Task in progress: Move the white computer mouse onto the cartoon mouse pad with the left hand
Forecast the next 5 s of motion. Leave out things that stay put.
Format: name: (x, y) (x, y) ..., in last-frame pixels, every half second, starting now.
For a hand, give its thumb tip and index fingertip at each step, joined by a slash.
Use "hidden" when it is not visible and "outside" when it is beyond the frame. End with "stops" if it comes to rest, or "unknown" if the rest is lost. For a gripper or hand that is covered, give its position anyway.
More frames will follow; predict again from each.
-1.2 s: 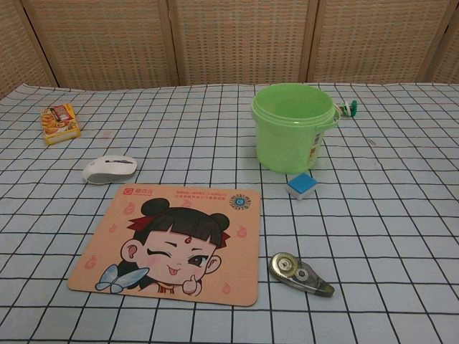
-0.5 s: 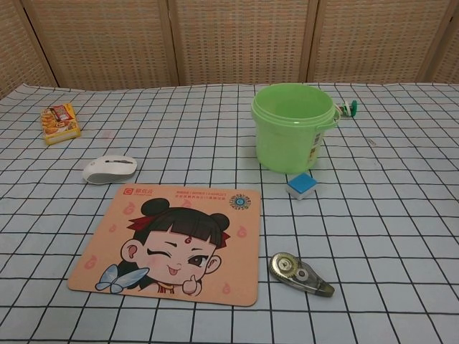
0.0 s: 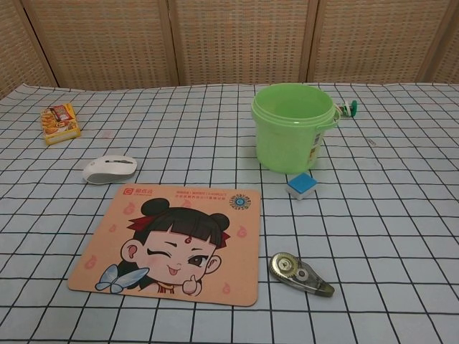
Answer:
white computer mouse: (110, 169) (110, 169) (110, 169) (109, 170) (110, 173) (109, 179) (105, 184) (103, 191) stops
left robot hand: outside (0, 136)/(32, 113) (49, 150)/(79, 133) (77, 165)/(104, 153) (75, 171)/(102, 160) (70, 177)/(98, 167) (59, 186)/(91, 174) (49, 196)/(85, 185) (48, 177)/(98, 140) (70, 176)/(127, 138) (76, 179)/(132, 155)

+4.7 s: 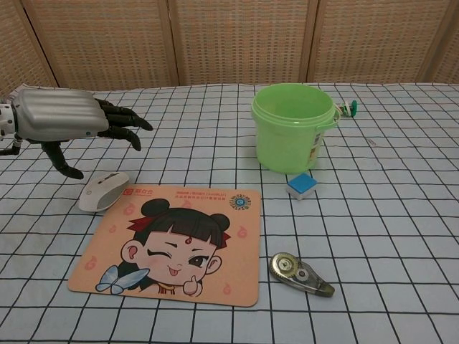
white computer mouse: (103, 191) (103, 191) (103, 191) (99, 192) (92, 191) (93, 176) (133, 204) (159, 213) (163, 219) (167, 221) (172, 224)
left robot hand: (83, 177)/(139, 150) (72, 181)/(127, 158) (70, 189)/(127, 169) (72, 200)/(125, 182) (69, 201)/(113, 187) (71, 186)/(114, 171) (110, 215)/(156, 198) (136, 225)/(183, 208) (140, 231)/(186, 214) (137, 225)/(189, 208) (112, 207)/(168, 173)

